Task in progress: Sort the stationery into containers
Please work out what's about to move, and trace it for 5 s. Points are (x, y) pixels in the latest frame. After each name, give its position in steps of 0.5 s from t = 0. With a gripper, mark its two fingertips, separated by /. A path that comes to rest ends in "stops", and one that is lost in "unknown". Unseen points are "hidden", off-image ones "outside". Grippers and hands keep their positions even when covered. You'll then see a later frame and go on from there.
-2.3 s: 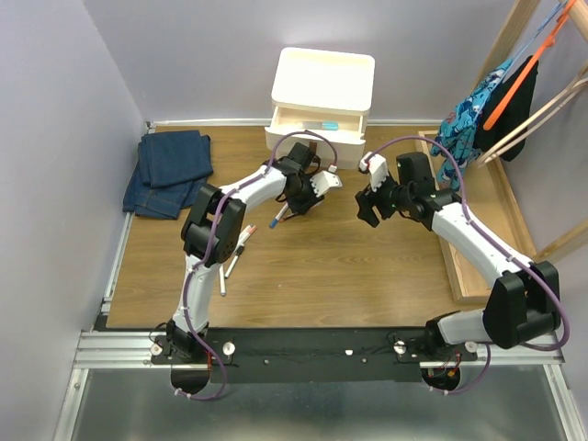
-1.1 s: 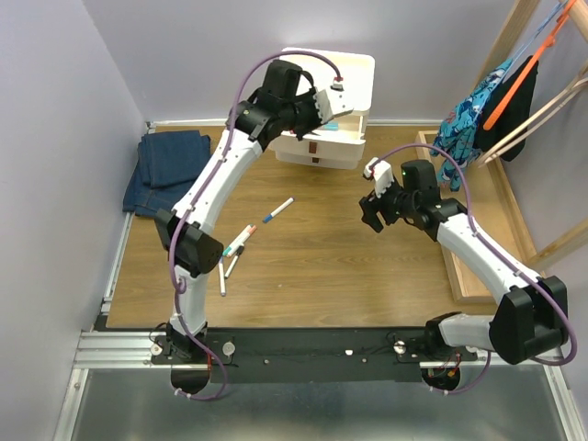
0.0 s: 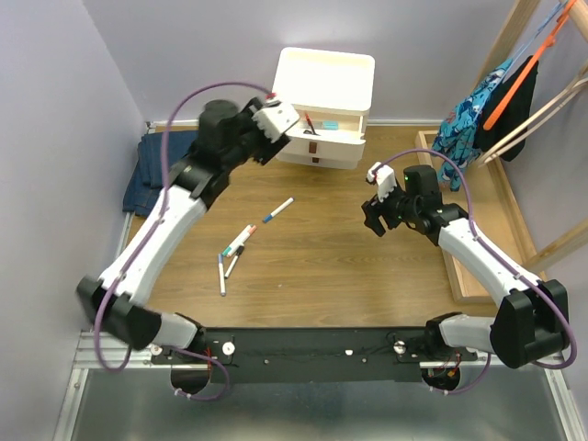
white marker with blue cap: (278, 209) hidden hidden (278, 209) (278, 209) (278, 214) (278, 226) (278, 222) stops
robot's left gripper: (268, 121)/(282, 140) (266, 210)/(274, 226) (271, 201)/(279, 215) (272, 200)/(278, 211) (269, 209)/(275, 219) (271, 222)/(273, 224) (298, 153)/(299, 156) (297, 185)/(297, 197) (285, 208)/(284, 220) (283, 213)/(283, 223) (281, 217)/(281, 221)
robot's right gripper: (365, 223)/(381, 206) (364, 221)/(380, 204) (365, 220)/(381, 203) (366, 220)/(382, 203) (366, 220)/(382, 203) (367, 219)/(383, 203) (369, 219)/(386, 203) (373, 220)/(390, 204) (374, 222)/(391, 206) stops

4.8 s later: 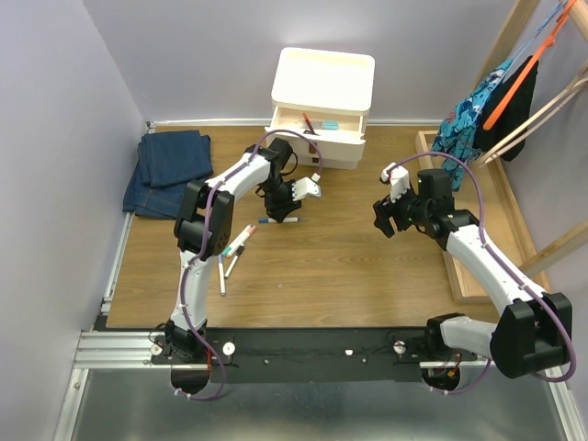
white marker with blue cap: (278, 220) (278, 221) (301, 167) (314, 134) stops
white marker with teal cap: (236, 241) (236, 241) (236, 241) (236, 241) (236, 241) (236, 241) (236, 241) (236, 241) (236, 241) (232, 237) (265, 183)
robot's left gripper: (282, 214)/(282, 222) (281, 219)/(281, 221) (306, 175)/(306, 177) (323, 118)/(323, 120) (314, 111)/(319, 128) (270, 151)/(280, 166) (238, 216)/(246, 226) (238, 227)/(245, 235) (237, 228)/(243, 236) (237, 231)/(240, 235) (254, 172)/(254, 172)

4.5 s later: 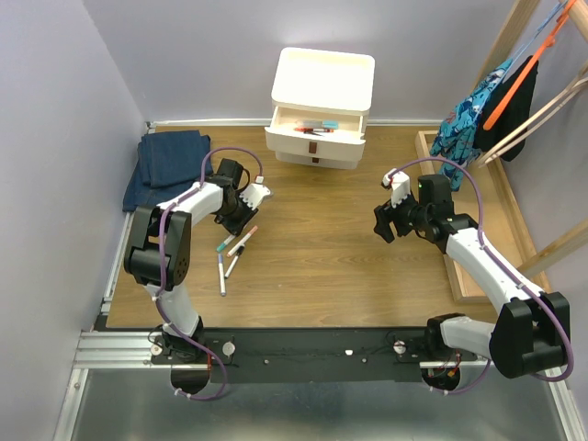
white marker with teal cap: (231, 237) (267, 179) (303, 122) (313, 126) stops
white marker with orange cap: (243, 241) (243, 241) (243, 241) (243, 241) (243, 241) (243, 241) (243, 241) (241, 240) (262, 210) (305, 130) hidden
robot's left gripper: (237, 231)/(239, 234) (257, 159)/(257, 159) (312, 103)/(312, 103) (314, 102)/(319, 111) (275, 166)/(284, 181) (250, 225)/(257, 235) (247, 232)/(254, 240) (247, 235)/(252, 240) (271, 207)/(272, 207) (312, 128)/(313, 129) (317, 109)/(319, 112)

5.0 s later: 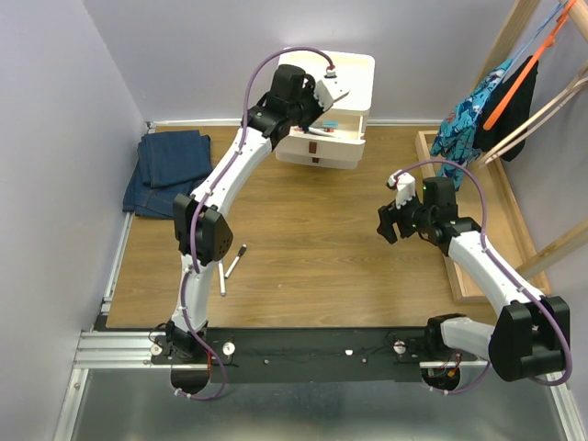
white marker with lavender cap: (221, 275) (221, 275) (221, 275) (221, 275) (221, 275) (220, 275) (227, 204) (284, 107) (300, 98) (313, 120) (324, 133)
robot's left gripper: (317, 109)/(319, 112) (290, 114)/(303, 127) (230, 234)/(243, 235) (217, 253)/(230, 251) (218, 260)/(228, 259) (219, 266)/(226, 265) (225, 225)/(225, 225) (280, 107)/(280, 107) (304, 87)/(304, 87) (295, 94)/(306, 104) (257, 167)/(267, 187)

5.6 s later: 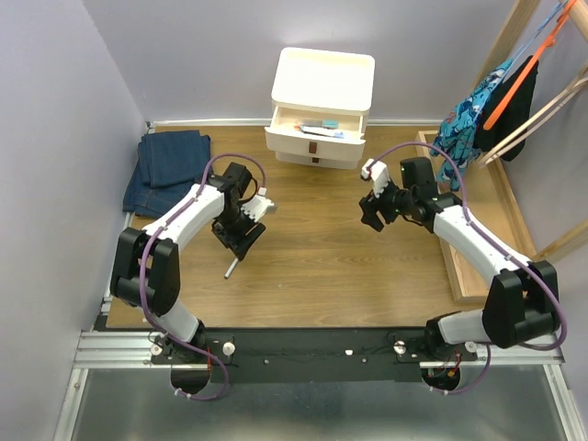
white marker with black cap: (235, 262) (235, 262) (235, 262) (235, 262) (236, 262) (239, 258) (247, 240) (257, 178) (296, 105) (310, 130) (315, 132)
robot's left gripper: (231, 248)/(243, 259) (220, 257)/(231, 266) (227, 261)/(234, 267) (229, 267)/(234, 271) (231, 268)/(232, 269) (235, 268)/(235, 268) (243, 249)/(243, 249) (254, 188)/(254, 188) (293, 109)/(293, 109) (295, 110)/(301, 119) (300, 132)/(300, 132)
robot's right gripper: (362, 220)/(374, 203) (332, 220)/(338, 201) (317, 214)/(322, 195) (315, 214)/(319, 195) (315, 216)/(320, 197) (316, 216)/(322, 197) (315, 212)/(323, 194) (320, 202)/(334, 186) (340, 195)/(356, 181) (352, 198)/(369, 185) (353, 194)/(370, 181)

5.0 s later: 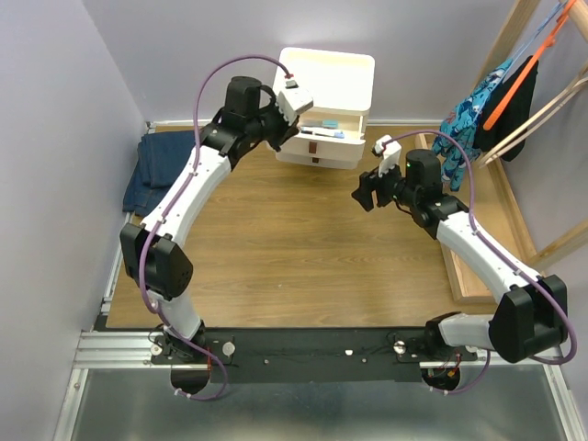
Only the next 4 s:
white marker with lavender cap: (324, 133) (324, 133) (329, 129) (332, 126) (332, 126) (333, 120) hidden hidden hidden
white drawer with brown handle: (316, 133) (316, 133) (320, 131) (324, 129) (324, 129) (324, 121) (324, 115) stops
robot's left gripper: (300, 132)/(300, 132) (325, 160)/(325, 160) (334, 144)/(334, 144) (336, 139)/(336, 139) (320, 137)/(320, 137) (329, 128)/(329, 128) (327, 117)/(327, 117) (292, 138)/(312, 158) (233, 191)/(260, 198)
robot's right gripper: (353, 194)/(370, 181) (357, 194)/(375, 182) (362, 194)/(381, 184) (361, 194)/(380, 184) (361, 193)/(379, 184) (361, 195)/(380, 185) (361, 195)/(380, 185) (360, 199)/(382, 188) (375, 197)/(404, 195)

